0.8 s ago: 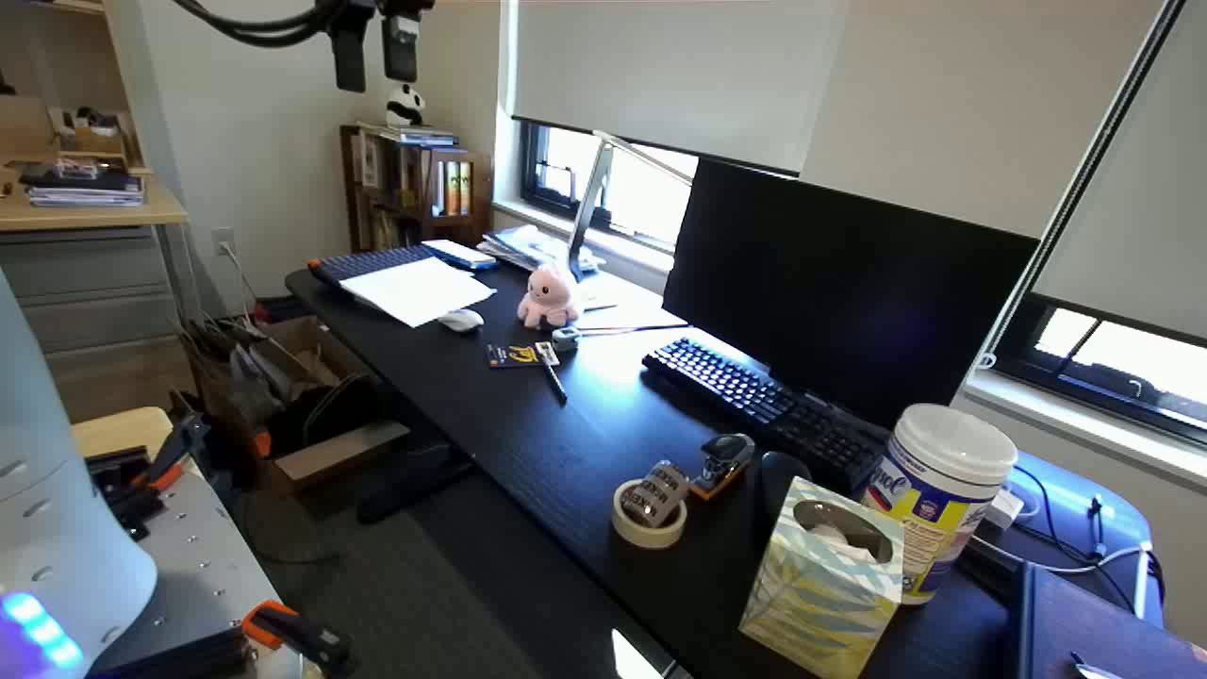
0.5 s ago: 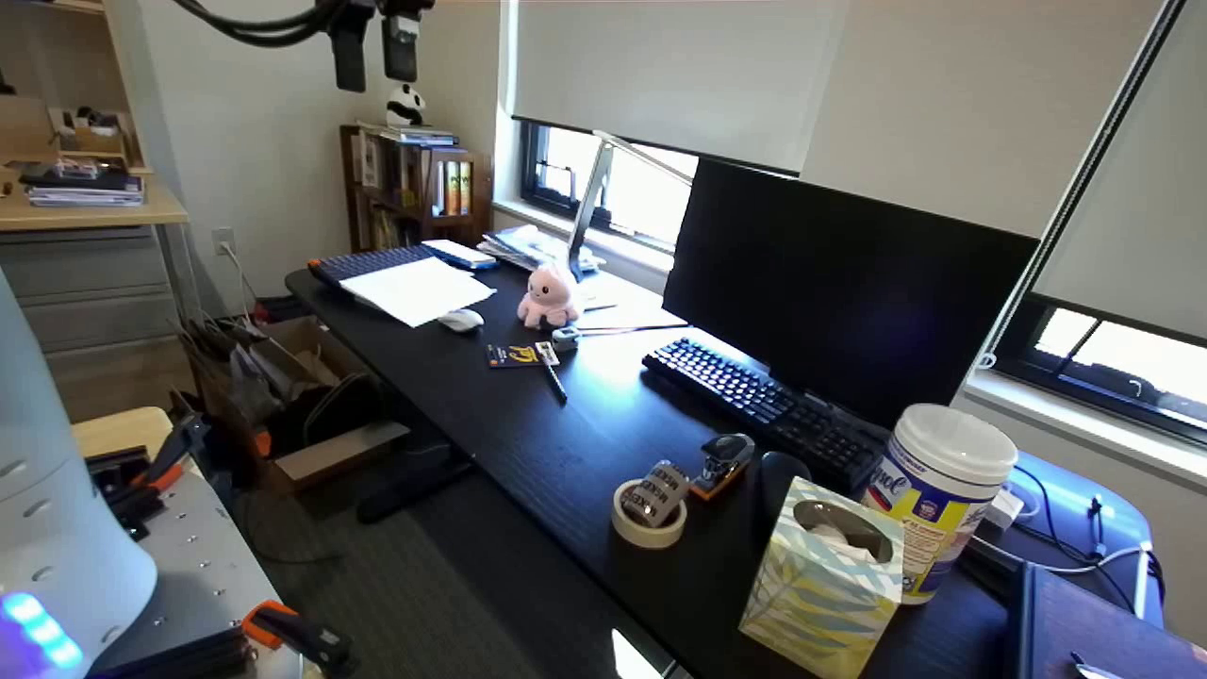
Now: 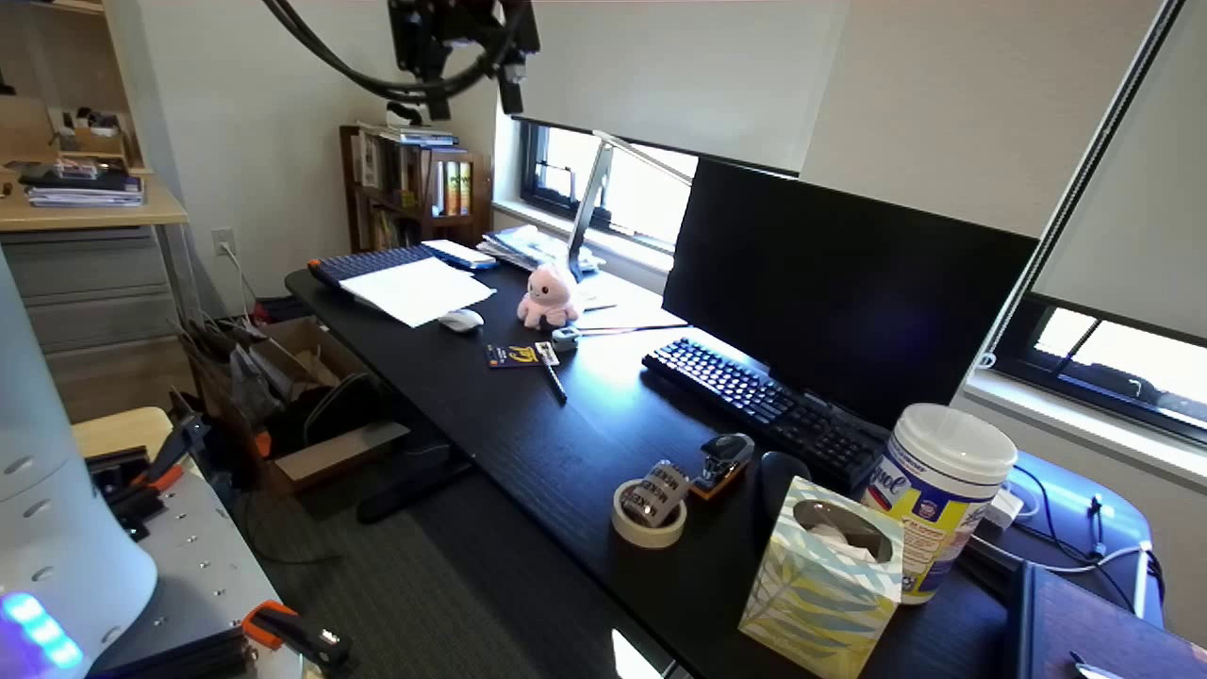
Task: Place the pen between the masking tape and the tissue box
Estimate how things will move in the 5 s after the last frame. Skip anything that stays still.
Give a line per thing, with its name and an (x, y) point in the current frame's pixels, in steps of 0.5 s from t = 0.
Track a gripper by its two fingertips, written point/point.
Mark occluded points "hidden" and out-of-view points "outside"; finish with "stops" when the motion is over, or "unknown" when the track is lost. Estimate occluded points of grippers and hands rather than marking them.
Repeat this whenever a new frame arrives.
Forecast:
gripper: (511, 113)/(446, 121) (567, 201)/(506, 201) (557, 245)/(501, 242) (553, 264)/(500, 258) (573, 335)/(527, 327) (581, 350)/(538, 346) (578, 356)/(536, 351) (573, 361)/(531, 356) (573, 362)/(531, 357) (565, 367)/(540, 364) (557, 375)/(550, 374)

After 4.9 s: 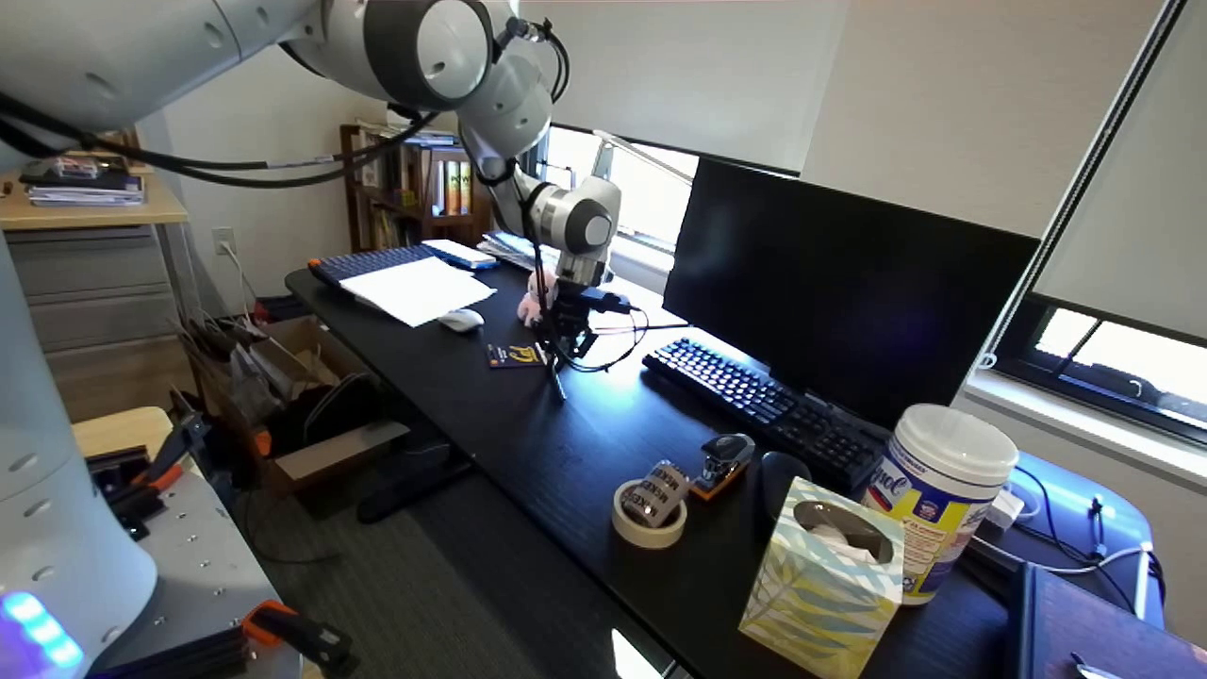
black pen: (553, 375) (553, 378) (561, 389) (600, 363) (674, 349) (746, 346) (767, 378) (731, 457) (701, 503) (687, 538) (689, 563)
gripper: (557, 373)/(550, 372) (557, 379)/(550, 378) (564, 385)/(557, 384) (602, 364)/(594, 361) (673, 317)/(665, 313) (786, 341)/(774, 334) (794, 356)/(782, 349) (775, 445)/(765, 437) (728, 494)/(719, 486) (712, 525)/(704, 517) (718, 541)/(700, 525)

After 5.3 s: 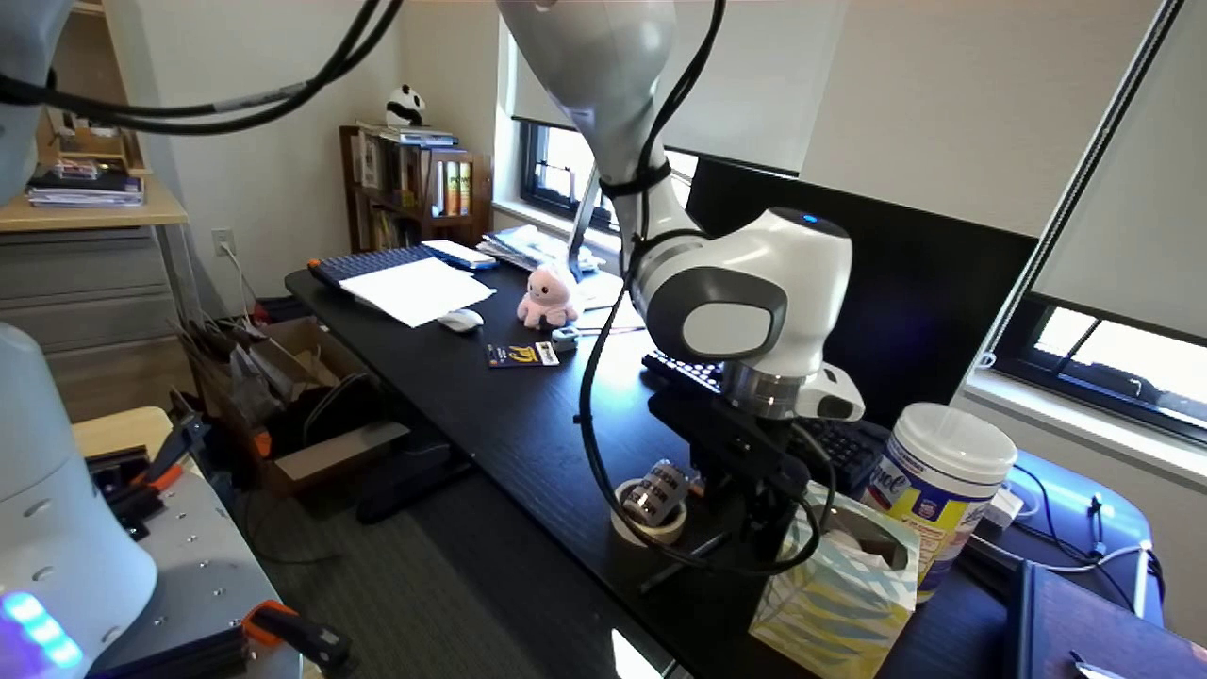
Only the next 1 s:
gripper: (742, 536)/(709, 507) (868, 427)/(799, 382) (770, 224)/(708, 196)

